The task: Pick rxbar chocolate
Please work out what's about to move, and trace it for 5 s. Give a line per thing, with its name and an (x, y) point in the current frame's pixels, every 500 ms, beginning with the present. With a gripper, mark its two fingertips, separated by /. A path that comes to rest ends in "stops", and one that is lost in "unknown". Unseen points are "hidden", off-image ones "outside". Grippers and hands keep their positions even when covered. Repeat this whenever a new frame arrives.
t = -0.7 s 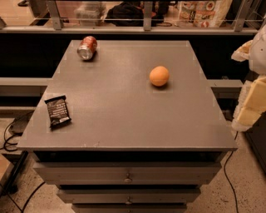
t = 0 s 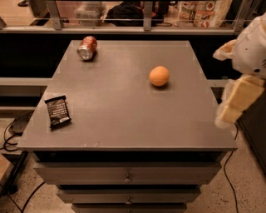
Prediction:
black RXBAR chocolate bar: (58, 111) (58, 111) (58, 111) (58, 111) (58, 111) (58, 111) (58, 111) (58, 112) (58, 114) (60, 115) (65, 114)
robot gripper: (214, 56)/(219, 124) (185, 60)/(189, 122) (155, 64)/(158, 120) (136, 67)/(137, 119) (121, 71)/(123, 121) (97, 78)/(100, 126) (71, 85)/(77, 131) (52, 92)/(60, 134) (45, 101)/(51, 131) (41, 107)/(45, 126) (43, 105)/(46, 116)

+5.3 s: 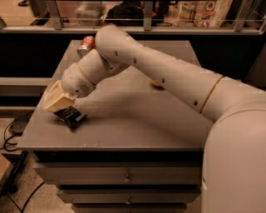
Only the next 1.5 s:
black RXBAR chocolate bar: (68, 114) (61, 100) (54, 73) (50, 50)
robot gripper: (45, 104)/(47, 109) (40, 83)/(42, 87) (31, 53)/(35, 58) (25, 28)/(29, 33)

